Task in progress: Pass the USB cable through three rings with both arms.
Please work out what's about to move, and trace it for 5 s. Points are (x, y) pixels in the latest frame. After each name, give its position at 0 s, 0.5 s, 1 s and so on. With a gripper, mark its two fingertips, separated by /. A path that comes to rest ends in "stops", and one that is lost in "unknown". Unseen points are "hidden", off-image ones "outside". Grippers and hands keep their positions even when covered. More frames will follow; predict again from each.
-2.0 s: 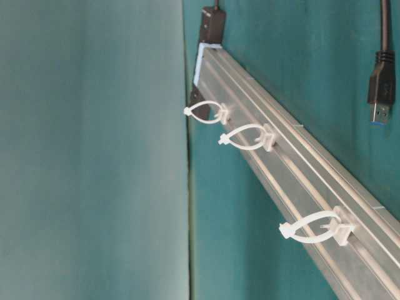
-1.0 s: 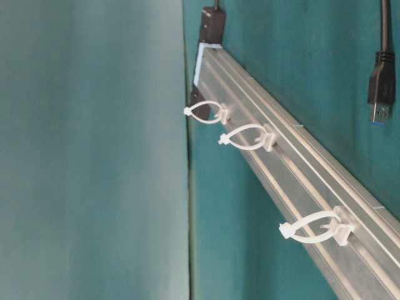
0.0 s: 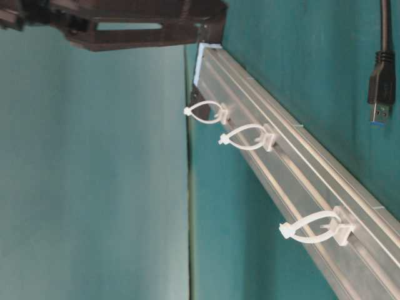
black USB cable: (382, 81) (382, 81) (382, 81) (382, 81) (387, 83) (388, 84) (372, 86) (335, 90) (161, 89) (87, 71) (70, 72)
right gripper: (226, 9)/(199, 34) (315, 16)/(266, 44) (378, 25)/(319, 53) (398, 21)/(347, 48) (399, 19)/(377, 32) (399, 20)/(392, 24) (386, 22)/(378, 25) (352, 26)/(343, 29) (178, 26)/(171, 32) (95, 23)/(91, 27) (77, 38)/(74, 43)

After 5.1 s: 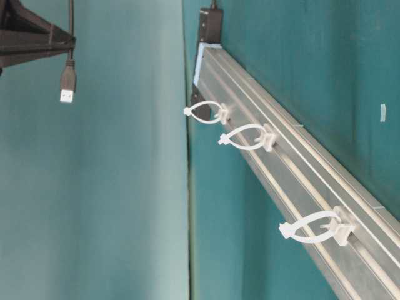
black USB cable: (69, 73) (115, 66) (160, 71) (183, 86) (198, 102) (206, 112) (207, 118) (207, 118) (207, 119) stops
right gripper: (75, 41)/(72, 46) (115, 41)/(113, 47) (154, 51)/(152, 56) (174, 66)/(171, 71) (189, 82)/(185, 86) (196, 91)/(192, 96) (199, 96)/(194, 102) (199, 96)/(194, 102) (200, 97)/(195, 103) stops
left gripper: outside outside outside outside outside outside outside (125, 188)/(131, 204) (182, 139)/(182, 161) (212, 110)/(215, 129) (215, 106)/(215, 126)

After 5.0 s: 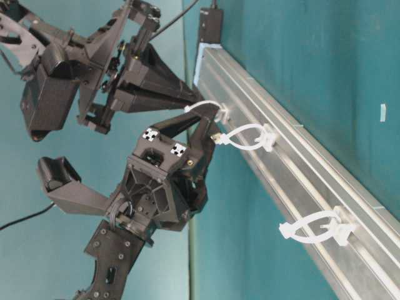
black USB cable: (208, 121) (209, 120) (209, 121) (206, 125) (202, 131) (199, 135) (196, 135) (197, 132) (198, 130) (199, 127) (214, 122)
right gripper: (201, 99)/(196, 105) (202, 98)/(197, 104) (201, 100)/(195, 107) (200, 93)/(185, 107) (198, 79)/(170, 102) (194, 86)/(162, 106) (206, 110)/(177, 124) (210, 113)/(186, 123) (211, 110)/(194, 119) (212, 108)/(202, 114) (221, 103)/(213, 109)
left gripper: (215, 106)/(215, 126) (216, 117)/(215, 124) (215, 118)/(215, 125) (213, 124)/(213, 130) (210, 131)/(212, 139) (208, 138)/(210, 147) (204, 135)/(207, 144) (194, 134)/(200, 148) (183, 133)/(192, 154) (171, 132)/(184, 160) (131, 204)/(145, 222)

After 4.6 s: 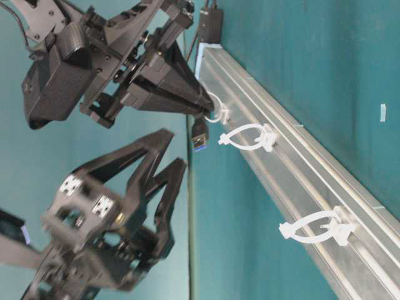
black USB cable: (199, 127) (217, 121) (233, 117) (238, 122) (242, 129) (244, 141) (245, 153) (245, 156) stops
right gripper: (212, 107)/(204, 113) (223, 102)/(215, 108) (233, 98)/(225, 105) (236, 102)/(228, 109) (240, 108)/(231, 115) (243, 116)/(233, 123) (245, 123)/(235, 131) (243, 126)/(233, 133) (241, 129)/(230, 137) stops
left gripper: (169, 132)/(182, 161) (121, 222)/(135, 238) (82, 296)/(97, 299) outside outside outside (116, 274)/(145, 276) (166, 219)/(189, 228) (216, 175)/(234, 186) (241, 154)/(254, 166) (248, 149)/(256, 160)

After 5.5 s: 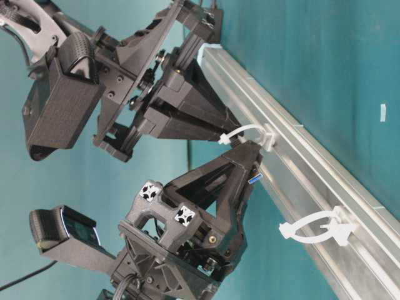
black USB cable: (244, 157) (246, 159) (248, 158) (246, 160) (243, 172) (242, 183) (242, 187) (242, 189) (243, 193) (244, 196) (244, 197)
right gripper: (242, 131)/(230, 139) (242, 131)/(230, 139) (241, 124)/(219, 144) (236, 109)/(201, 145) (231, 102)/(197, 131) (242, 117)/(207, 145) (260, 136)/(225, 163) (258, 152)/(235, 170) (252, 164)/(240, 174) (252, 168)/(242, 175) (251, 170)/(241, 177)
left gripper: (255, 144)/(258, 155) (257, 145)/(259, 155) (260, 147)/(263, 158) (262, 157)/(266, 166) (260, 173)/(266, 182) (260, 185)/(267, 194) (260, 190)/(267, 198) stops

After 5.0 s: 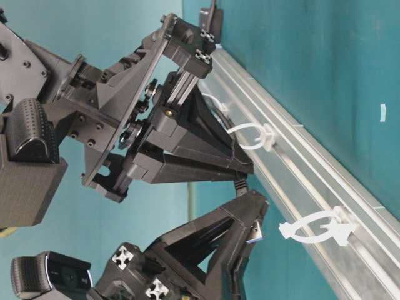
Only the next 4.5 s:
black USB cable: (244, 197) (245, 199) (251, 196) (276, 189) (289, 213) (303, 238) (315, 257) (316, 255) (317, 252) (317, 252)
right gripper: (251, 170)/(241, 177) (252, 171)/(241, 178) (255, 168)/(244, 176) (272, 163)/(261, 171) (283, 182)/(272, 191) (295, 200)/(284, 211) (305, 215)/(293, 227) (307, 213)/(295, 225) stops
left gripper: (259, 193)/(266, 201) (209, 199)/(233, 225) (143, 289)/(189, 290) outside outside outside outside outside (320, 261)/(334, 281) (317, 236)/(328, 251)

